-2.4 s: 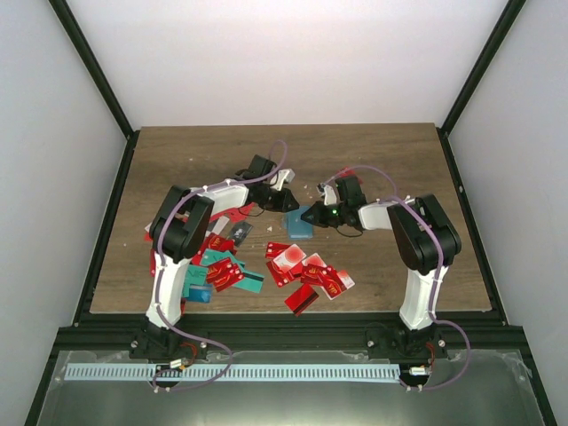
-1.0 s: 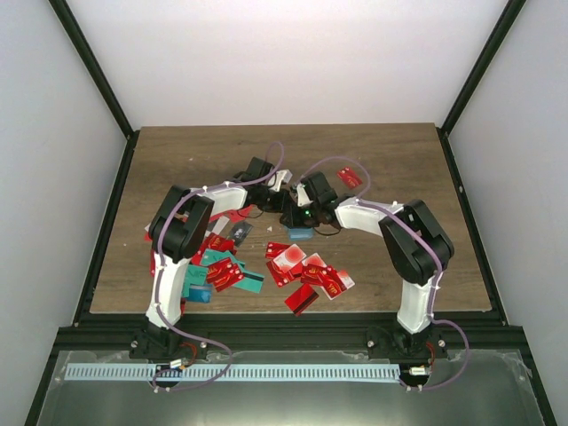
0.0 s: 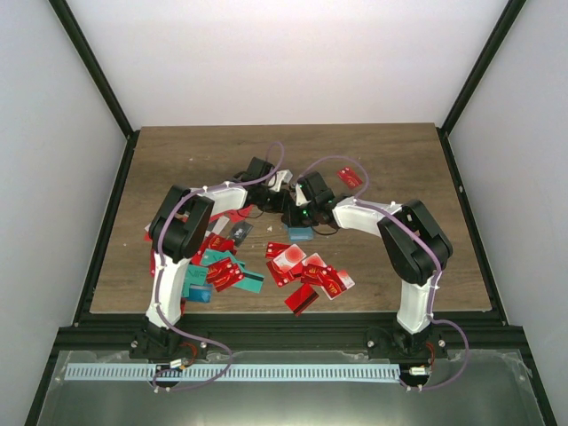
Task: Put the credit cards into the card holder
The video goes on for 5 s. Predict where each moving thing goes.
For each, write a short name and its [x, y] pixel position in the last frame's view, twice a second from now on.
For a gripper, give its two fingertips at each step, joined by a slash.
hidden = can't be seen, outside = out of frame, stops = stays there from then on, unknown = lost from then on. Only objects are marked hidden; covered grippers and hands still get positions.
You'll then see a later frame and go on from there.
robot's left gripper: [295, 207]/[296, 207] [295, 207]/[296, 207] [295, 208]/[296, 208] [297, 210]/[298, 210] [296, 210]/[298, 210] [299, 210]/[300, 210] [297, 225]/[298, 225] stops
robot's right gripper: [283, 219]/[285, 219] [287, 217]/[287, 217] [293, 212]/[294, 212] [302, 220]/[302, 220] [302, 220]/[303, 220] [303, 220]/[303, 220] [303, 220]/[303, 220] [302, 218]/[308, 219] [303, 218]/[308, 218] stops

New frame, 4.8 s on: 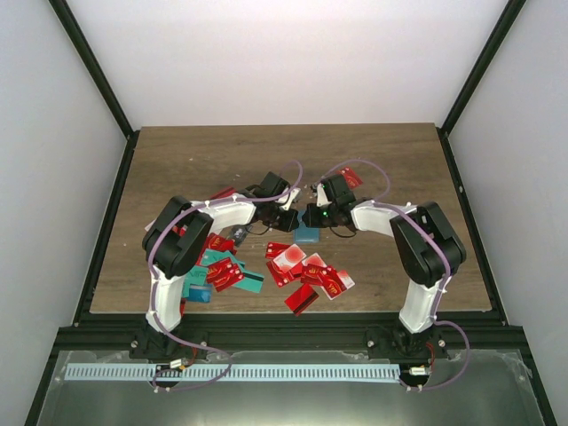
robot's left gripper: [296, 225]/[297, 226] [295, 212]/[297, 213] [299, 213]/[301, 214] stops

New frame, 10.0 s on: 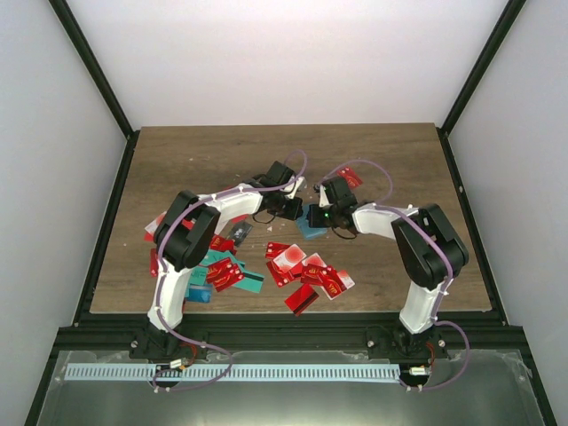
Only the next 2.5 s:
robot's left gripper: [298, 213]/[301, 214] [269, 189]/[295, 194] [182, 192]/[215, 191] [149, 213]/[182, 206] [152, 202]/[183, 197] [157, 195]/[189, 193]
robot's right gripper: [309, 217]/[310, 217] [294, 194]/[320, 194] [347, 194]/[380, 197] [372, 212]/[405, 214] [371, 198]/[402, 196] [369, 198]/[400, 196]

